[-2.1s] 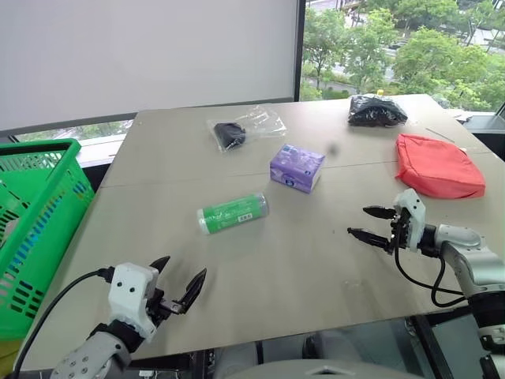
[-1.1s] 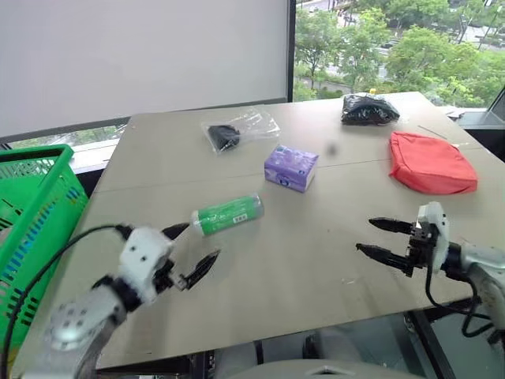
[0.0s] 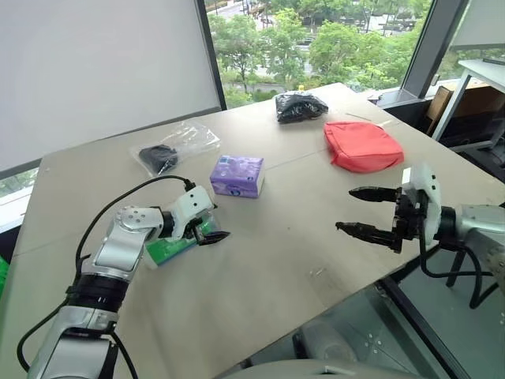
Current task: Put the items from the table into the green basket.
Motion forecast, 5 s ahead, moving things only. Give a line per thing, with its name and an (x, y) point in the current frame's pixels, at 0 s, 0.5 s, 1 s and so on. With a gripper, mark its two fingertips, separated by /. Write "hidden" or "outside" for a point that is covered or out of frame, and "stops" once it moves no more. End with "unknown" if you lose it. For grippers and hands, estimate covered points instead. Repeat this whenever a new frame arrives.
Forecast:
green cylindrical package: (181, 241) (173, 242) (168, 241) hidden hidden hidden hidden hidden hidden hidden hidden
purple tissue pack: (238, 176) (236, 175) (236, 175) (260, 171) (285, 167) (292, 167) (284, 167) (273, 167) (269, 159) (256, 137) (217, 132)
left gripper: (217, 206)/(230, 233) (198, 213)/(213, 236) (180, 218)/(194, 237) outside outside outside outside (148, 178)/(175, 207) (160, 181)/(189, 206) (167, 168)/(197, 181) (209, 137)/(226, 138)
right gripper: (335, 224)/(349, 192) (326, 228)/(337, 196) (320, 231)/(330, 200) (289, 211)/(298, 178) (258, 191)/(266, 156) (256, 191)/(264, 154) (264, 189)/(273, 158) (278, 185)/(286, 165) (274, 173)/(281, 158) (264, 150)/(272, 142) (236, 150)/(247, 141)

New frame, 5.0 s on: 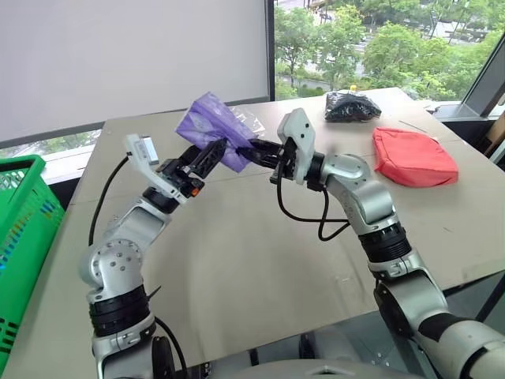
green cylindrical package: hidden hidden hidden hidden hidden hidden hidden (17, 228) (31, 214) (28, 214) hidden
purple tissue pack: (217, 132) hidden hidden hidden hidden (2, 210) (15, 203) (34, 191) (50, 175) (49, 174) (22, 193)
left gripper: (209, 137)/(226, 138) outside outside outside outside (139, 218)/(178, 223) (148, 227)/(188, 230) (144, 227)/(188, 229) (118, 233)/(166, 232) (121, 233)/(166, 232) (137, 235)/(177, 236)
right gripper: (236, 150)/(247, 141) (242, 157)/(253, 138) (248, 166)/(258, 135) (261, 168)/(270, 134) (283, 176)/(297, 148) (305, 184)/(324, 163) (309, 188)/(329, 168) (302, 183)/(321, 162) (294, 190)/(312, 168) (316, 197)/(336, 178) (352, 214)/(379, 201)

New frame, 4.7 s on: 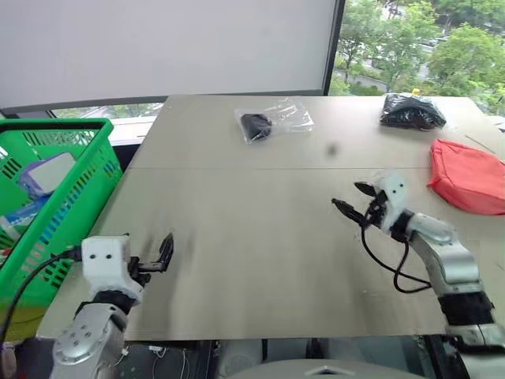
green cylindrical package: (27, 215) hidden hidden hidden hidden hidden (264, 234) (252, 235) stops
purple tissue pack: (47, 175) (5, 205) (9, 205) (6, 207) (3, 209) hidden hidden hidden hidden hidden hidden
left gripper: (129, 233)/(171, 232) (142, 236)/(181, 238) (138, 243)/(178, 246) (152, 223)/(191, 224) (166, 203)/(203, 202) (183, 194)/(218, 194) (202, 191)/(234, 195) (207, 190)/(238, 194) (209, 190)/(241, 194) (206, 194)/(238, 197) (202, 199)/(235, 201)
right gripper: (331, 200)/(353, 183) (366, 223)/(395, 212) (361, 223)/(391, 211) (354, 210)/(382, 199) (346, 196)/(374, 186) (346, 193)/(374, 184) (350, 196)/(380, 189) (354, 196)/(385, 190) (357, 197)/(388, 193) (352, 197)/(383, 192) (347, 196)/(377, 190)

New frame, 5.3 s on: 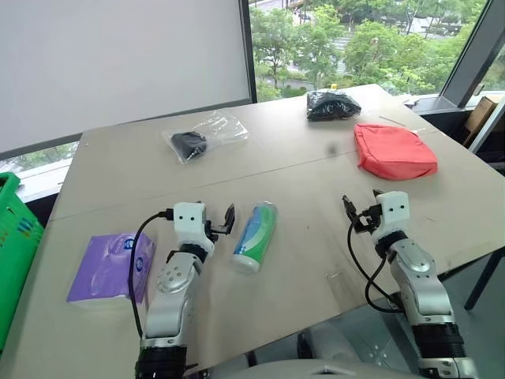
green cylindrical package: (255, 237) (265, 235) (278, 232) (283, 232) (282, 232) (274, 232) (265, 233) (271, 234) stops
purple tissue pack: (112, 269) (124, 255) (140, 236) (147, 229) (146, 229) (137, 231) (126, 234) (132, 233) stops
left gripper: (200, 201)/(233, 204) (182, 213)/(218, 213) (159, 228)/(199, 225) (147, 233)/(188, 228) (145, 233)/(187, 226) (148, 234)/(189, 226) (148, 234)/(189, 226) (147, 234)/(188, 226) (142, 238)/(184, 229) (139, 240)/(181, 231) (141, 227)/(184, 220)
right gripper: (343, 196)/(373, 189) (330, 193)/(357, 184) (313, 189)/(338, 178) (306, 188)/(330, 175) (306, 188)/(330, 175) (306, 188)/(330, 176) (303, 190)/(327, 177) (302, 190)/(326, 177) stops

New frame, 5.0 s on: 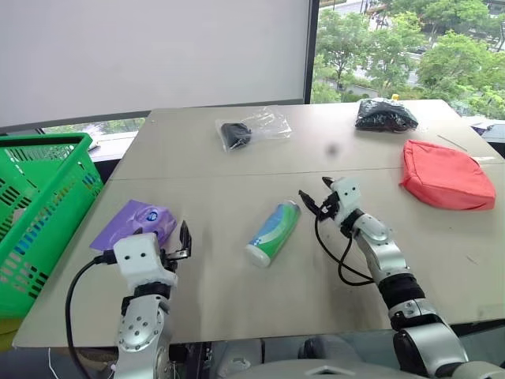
green cylindrical package: (273, 234) (263, 235) (264, 235) (264, 235) (262, 236) (260, 236) stops
purple tissue pack: (134, 232) (116, 245) (117, 245) (117, 245) (115, 246) (111, 249) stops
left gripper: (141, 227)/(184, 220) (157, 220)/(196, 216) (164, 219)/(202, 216) (172, 217)/(209, 217) (186, 217)/(220, 220) (186, 214)/(220, 218) (185, 214)/(219, 218) (186, 213)/(219, 218) (186, 212)/(219, 216) (186, 210)/(219, 213) (185, 208)/(219, 212)
right gripper: (299, 190)/(322, 177) (316, 191)/(341, 179) (319, 190)/(345, 179) (323, 188)/(351, 179) (335, 186)/(363, 179) (339, 188)/(367, 182) (345, 201)/(375, 195) (350, 212)/(380, 207) (349, 214)/(379, 208) (347, 208)/(377, 203) (346, 204)/(376, 199)

